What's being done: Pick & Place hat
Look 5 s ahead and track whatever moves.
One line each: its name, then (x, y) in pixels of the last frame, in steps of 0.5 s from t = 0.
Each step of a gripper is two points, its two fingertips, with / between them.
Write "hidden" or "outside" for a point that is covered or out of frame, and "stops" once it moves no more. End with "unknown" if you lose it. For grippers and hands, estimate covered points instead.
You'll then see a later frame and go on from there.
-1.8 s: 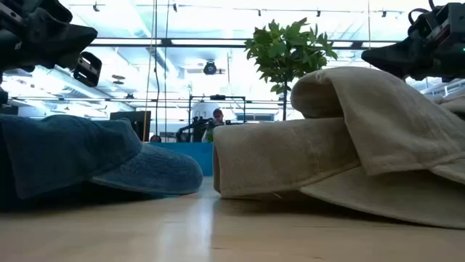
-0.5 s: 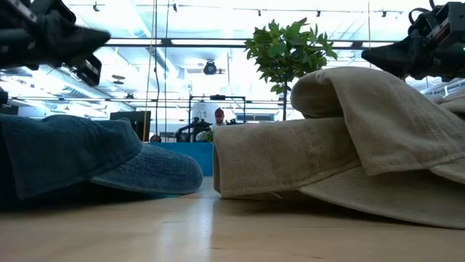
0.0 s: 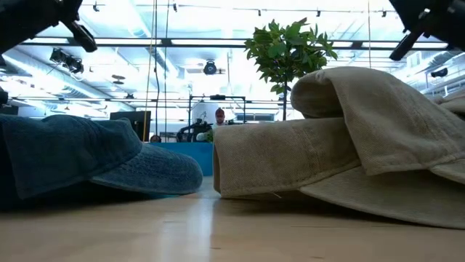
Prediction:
robot's left gripper: outside outside outside outside outside outside (103, 49)/(76, 20) (85, 101)/(58, 78) (73, 124)/(52, 105) (53, 146)/(30, 126) (18, 105)/(16, 103)

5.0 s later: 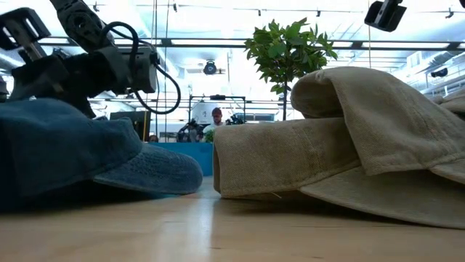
blue denim cap: (31, 132) (33, 82) hidden hidden hidden hidden hidden hidden hidden hidden hidden
robot's left gripper: (18, 105)/(16, 103) (10, 28)/(9, 26) outside outside outside outside outside outside outside outside outside

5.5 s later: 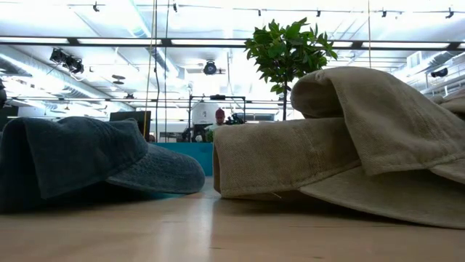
blue denim cap: hidden (352, 0) (378, 34) (372, 67) hidden hidden hidden hidden hidden hidden hidden
robot's right gripper: outside outside outside (341, 42)/(341, 42) (337, 69)/(337, 69) (337, 85)/(337, 85) (342, 84)/(342, 84) (342, 92)/(342, 92) (341, 107)/(341, 107) (337, 120)/(337, 120) (337, 128)/(337, 128)

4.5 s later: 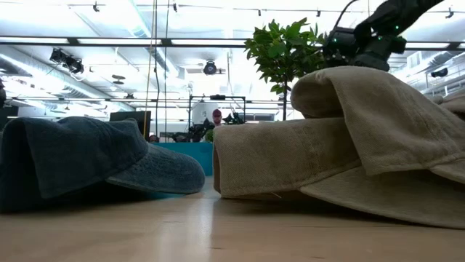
robot's right gripper: (337, 120)/(337, 120) (337, 128)/(337, 128) (336, 126)/(336, 126) (345, 133)/(345, 133) (332, 132)/(332, 132) (334, 136)/(334, 136) (332, 136)/(331, 136) (330, 136)/(330, 136) (326, 133)/(325, 133) (322, 131)/(321, 131) (322, 131)/(320, 129)

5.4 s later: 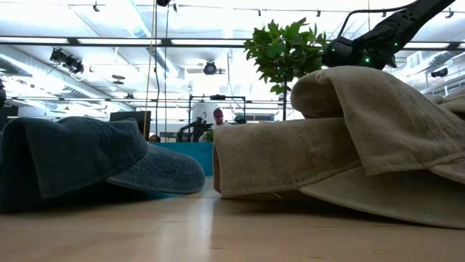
blue denim cap: (95, 164) (95, 164) (95, 164) (95, 164) (95, 164) (95, 164) (95, 164) (95, 164) (105, 164) (113, 163) (120, 163)
robot's left gripper: outside outside outside (160, 8)/outside outside outside outside outside outside/(1, 157) (18, 163)/(57, 134) (40, 167)/(70, 143)
robot's right gripper: (327, 135)/(324, 129) (329, 137)/(330, 132) (350, 111)/(356, 110) (359, 59)/(363, 77) outside/(337, 24) outside/(291, 25) outside/(295, 27) outside/(283, 10) outside/(276, 12) outside/(275, 18) outside/(275, 19)

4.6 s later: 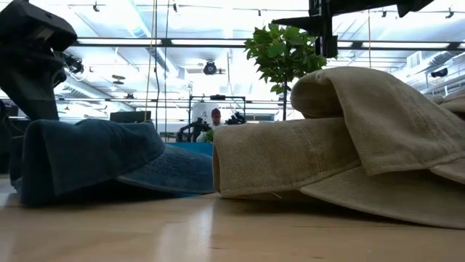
blue denim cap: (114, 163) (121, 163) (133, 161) (149, 140) (161, 100) (165, 77) (170, 54) (173, 46) (175, 47) (179, 46) (182, 46)
robot's left gripper: (19, 163)/(56, 135) (41, 175)/(72, 153) (77, 170)/(94, 154) (120, 119)/(120, 118) (149, 24)/(149, 24) (161, 7)/(161, 7) outside outside outside outside outside
robot's right gripper: outside/(275, 19) outside/(275, 19) outside/(275, 18) outside/(278, 12) outside/(280, 10) outside outside outside outside/(220, 2) (218, 4)/(206, 22) (216, 12)/(206, 29)

